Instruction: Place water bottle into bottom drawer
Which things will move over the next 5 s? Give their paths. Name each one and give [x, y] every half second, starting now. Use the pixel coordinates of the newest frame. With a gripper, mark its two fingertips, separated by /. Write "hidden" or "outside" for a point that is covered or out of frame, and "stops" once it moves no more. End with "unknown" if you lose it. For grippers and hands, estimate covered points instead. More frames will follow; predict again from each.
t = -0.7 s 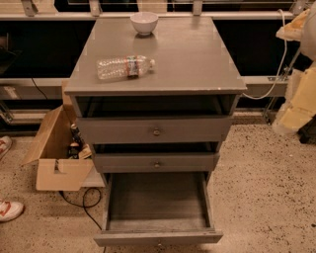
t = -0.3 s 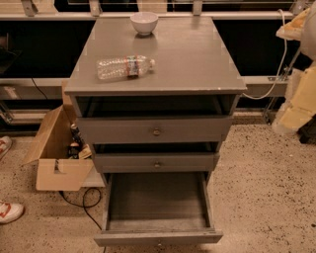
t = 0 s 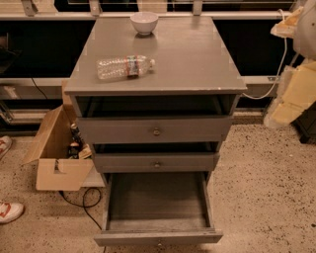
robot gripper with yellow fingers: [272, 123]/[280, 92] [245, 100]/[252, 73] [218, 83]/[222, 60] [184, 81]/[185, 60] [161, 80]/[162, 60] [145, 80]/[147, 60] [133, 81]/[136, 60] [128, 83]/[131, 63] [124, 83]/[128, 65] [121, 82]/[124, 68] [121, 80]/[124, 66]

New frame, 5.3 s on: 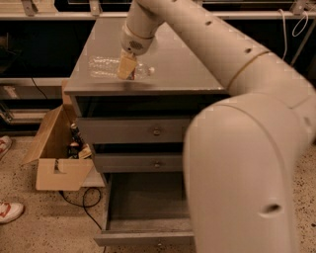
clear plastic water bottle: [120, 69] [153, 85] [169, 102] [170, 107] [173, 142] [174, 173] [175, 183] [168, 196] [158, 207] [152, 211] [147, 210]
robot gripper with yellow fingers: [121, 78]/[125, 65] [153, 95]/[158, 81] [168, 112]/[173, 98] [169, 117]/[174, 103] [172, 151]/[178, 139] [171, 180]/[178, 169] [172, 190]/[178, 179] [165, 201]/[172, 192] [156, 211]/[163, 205] [150, 214]/[156, 208] [144, 213]/[151, 207]

